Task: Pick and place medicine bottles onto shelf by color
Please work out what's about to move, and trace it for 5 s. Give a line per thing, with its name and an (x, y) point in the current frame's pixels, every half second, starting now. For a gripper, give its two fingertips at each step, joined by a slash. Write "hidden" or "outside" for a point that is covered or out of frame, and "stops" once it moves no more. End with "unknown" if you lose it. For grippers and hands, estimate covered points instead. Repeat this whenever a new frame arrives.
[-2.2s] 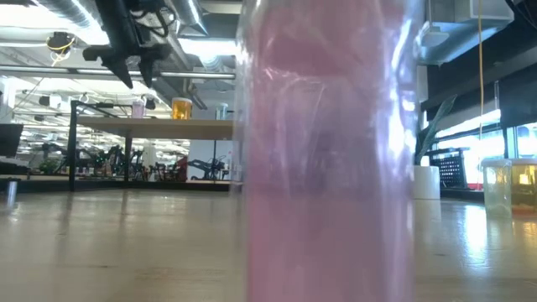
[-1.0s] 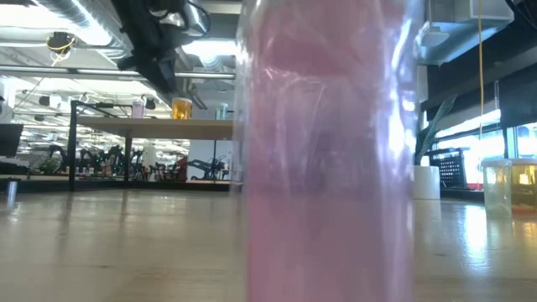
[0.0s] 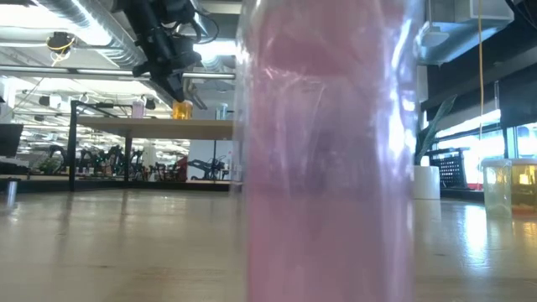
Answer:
robot's left gripper: (182, 101)/(182, 101) (194, 96)/(194, 96) (190, 75)/(190, 75) (136, 32)/(136, 32) (123, 15)/(123, 15) (121, 17)/(121, 17) (120, 17)/(120, 17) (120, 17)/(120, 17) (120, 17)/(120, 17) (115, 6)/(115, 6) outside
robot's right gripper: outside outside outside outside outside outside outside (409, 14)/(445, 23) (452, 63)/(503, 57) (484, 104)/outside (484, 145)/outside

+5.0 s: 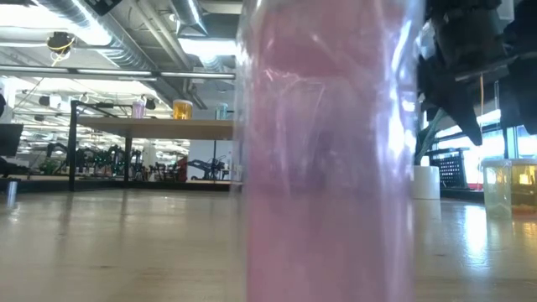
pale green translucent pill bottle: (497, 190) (497, 190) (497, 190) (497, 189) (486, 182) (440, 151) hidden hidden hidden hidden hidden
robot's right gripper: (484, 145)/outside (489, 172)/outside (477, 191)/(532, 186) (475, 192)/(526, 188) (488, 191)/(511, 189) (428, 151)/(446, 152) (339, 79)/(352, 86) (311, 44)/(320, 54) (279, 72)/(287, 83) (312, 134)/(321, 138) (320, 156)/(329, 158)

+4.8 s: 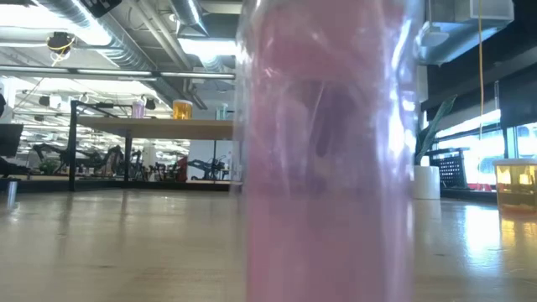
robot's left gripper: outside outside outside outside outside outside outside outside outside outside (150, 0)/(150, 0)
robot's right gripper: (320, 155)/(329, 157) (318, 165)/(327, 166) (318, 173)/(327, 173) (316, 173)/(326, 174) (311, 172)/(322, 173) (306, 171)/(318, 173) (300, 170)/(312, 172) (298, 170)/(314, 172) (299, 144)/(314, 148) (284, 56)/(296, 64) outside/(300, 1)

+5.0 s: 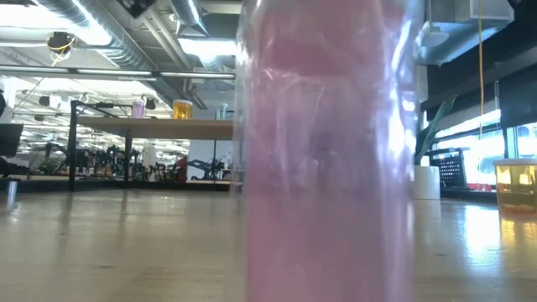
robot's left gripper: (150, 0)/(150, 0) (229, 33)/(229, 33) (277, 79)/(277, 79) (274, 92)/(274, 92) (225, 58)/(225, 58) (181, 14)/(181, 14) (178, 8)/(178, 8) (178, 8)/(178, 8) (177, 9)/(177, 9) (173, 14)/(173, 14) (172, 14)/(172, 14)
robot's right gripper: outside/(300, 1) outside outside outside outside (293, 32)/(293, 46) (294, 62)/(294, 73) (290, 76)/(286, 88) (300, 69)/(297, 83) (304, 40)/(302, 59) (314, 30)/(315, 45)

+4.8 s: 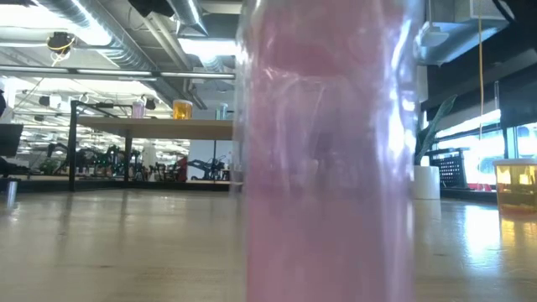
robot's right gripper: (308, 15)/(310, 34) (338, 61)/(337, 76) (315, 103)/(314, 112) (309, 128)/(308, 134) (305, 144)/(302, 148) (307, 166)/(304, 168) (307, 170)/(305, 171) (289, 137)/(290, 140) (266, 63)/(270, 69) (268, 73)/(272, 77) (263, 94)/(267, 97)

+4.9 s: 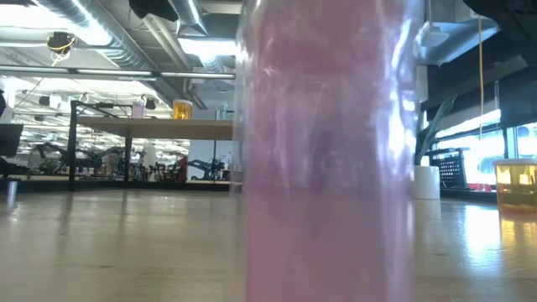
robot's left gripper: (177, 19)/(177, 19) (180, 26)/(180, 26) (190, 24)/(190, 24) stops

